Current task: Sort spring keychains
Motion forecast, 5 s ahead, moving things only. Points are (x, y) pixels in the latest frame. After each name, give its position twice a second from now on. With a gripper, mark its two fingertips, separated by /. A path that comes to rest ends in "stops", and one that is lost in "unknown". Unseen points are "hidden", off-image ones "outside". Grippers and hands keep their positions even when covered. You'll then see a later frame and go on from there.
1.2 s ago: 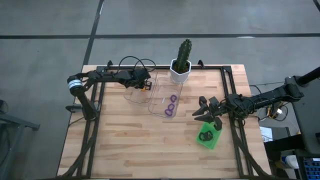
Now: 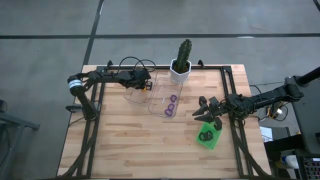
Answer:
robot's left gripper: (141, 85)/(142, 85) (140, 84)/(144, 85) (147, 86)/(151, 86) (140, 78)/(143, 81) (128, 84)/(129, 88) (125, 96)/(124, 101) (119, 99)/(118, 104) (125, 104)/(124, 108) (127, 103)/(127, 107) stops
robot's right gripper: (194, 119)/(192, 116) (194, 119)/(192, 116) (194, 119)/(192, 116) (197, 117)/(195, 114) (208, 119)/(205, 116) (211, 122)/(208, 119) (222, 121)/(218, 118) (214, 123)/(211, 120) (207, 122)/(205, 118) (206, 122)/(204, 119) (203, 117)/(202, 113)

